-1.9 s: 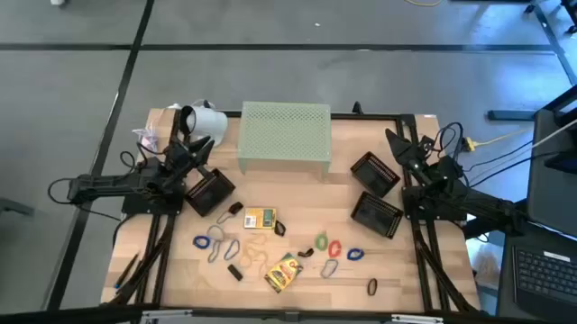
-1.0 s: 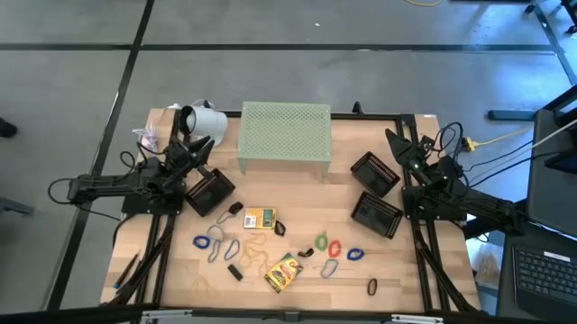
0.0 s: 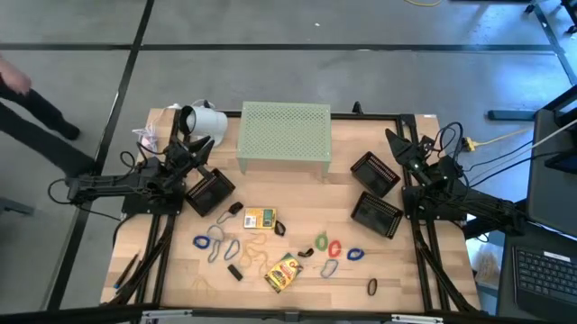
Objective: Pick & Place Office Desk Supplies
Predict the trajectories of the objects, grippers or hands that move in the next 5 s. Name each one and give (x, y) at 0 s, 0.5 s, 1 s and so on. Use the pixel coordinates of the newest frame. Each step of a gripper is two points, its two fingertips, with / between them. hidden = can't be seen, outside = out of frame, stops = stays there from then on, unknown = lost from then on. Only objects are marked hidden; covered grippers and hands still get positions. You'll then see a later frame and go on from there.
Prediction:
robot's right gripper: (386, 131)/(386, 129) (386, 131)/(386, 129) (386, 131)/(386, 129) (386, 131)/(386, 129) (386, 131)/(386, 129) (387, 128)/(400, 123) (385, 130)/(395, 124) (384, 132)/(391, 126) (386, 130)/(392, 126) (382, 135)/(386, 130) (373, 140)/(378, 133)

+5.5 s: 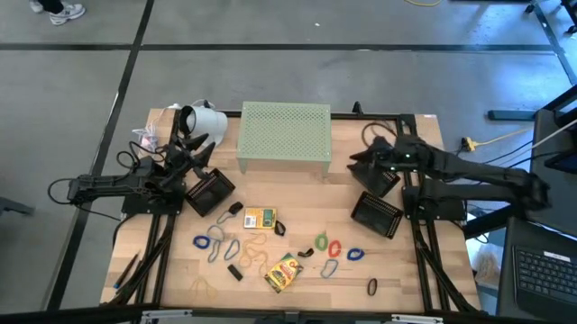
robot's right gripper: (346, 169)/(348, 160) (335, 197)/(335, 187) (327, 214)/(326, 202) (319, 230)/(318, 219) (321, 240)/(320, 228) (321, 241)/(319, 230) (317, 232)/(317, 232) (313, 211)/(313, 211) (358, 180)/(358, 180) (382, 173)/(383, 172) (384, 173)/(389, 170)

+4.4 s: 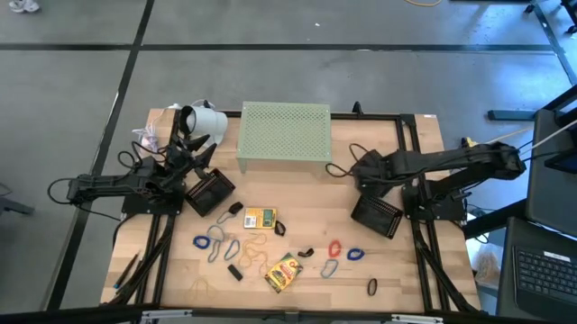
robot's right gripper: (378, 173)/(379, 172) (385, 172)/(388, 171) (370, 178)/(382, 175) (315, 216)/(320, 209) (325, 240)/(326, 233) (331, 246)/(332, 239) (334, 247)/(334, 240) (333, 242)/(333, 242) (323, 226)/(323, 226) (353, 181)/(353, 180) (378, 164)/(379, 163)

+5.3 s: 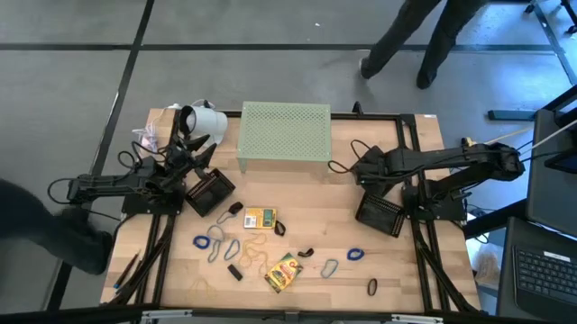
robot's right gripper: (380, 167)/(382, 166) (373, 167)/(383, 160) (357, 167)/(367, 161) (331, 179)/(340, 175) (324, 220)/(330, 212) (342, 261)/(347, 253) (348, 266)/(354, 257) (348, 263)/(351, 253) (338, 239)/(338, 239) (328, 230)/(328, 229) (353, 185)/(353, 184)

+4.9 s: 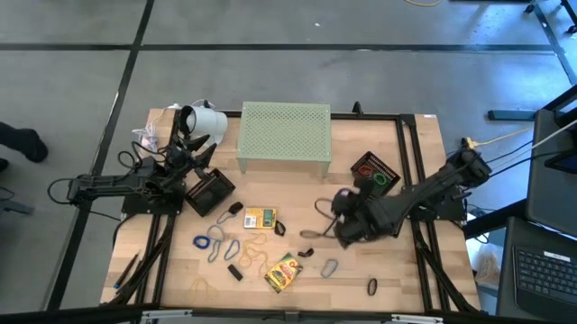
robot's right gripper: (345, 194)/(346, 193) (370, 165)/(371, 165) (374, 166)/(376, 165) (367, 165)/(376, 161) (343, 169)/(351, 165) (316, 207)/(322, 200) (306, 244)/(308, 234) (305, 253)/(306, 242) (301, 253)/(303, 243) (303, 259)/(305, 248) (302, 259)/(303, 251)

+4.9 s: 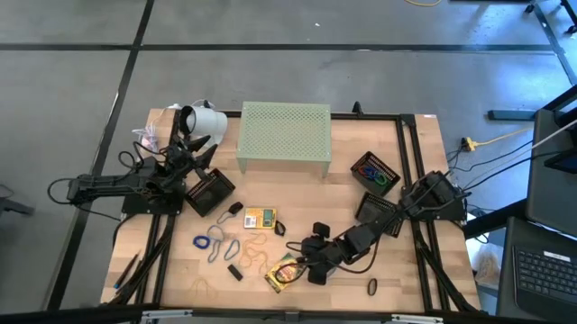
black hair tie: (306, 255) hidden hidden hidden hidden hidden hidden hidden hidden (371, 213) (371, 213)
robot's right gripper: (303, 260)/(304, 250) (301, 252)/(302, 252) (319, 231)/(319, 230) (360, 205)/(361, 205) (376, 210)/(377, 210) (372, 213)/(381, 208) (372, 212)/(382, 206) (355, 232)/(363, 227) (320, 265)/(322, 257) (325, 271)/(325, 263) (329, 272)/(329, 265)

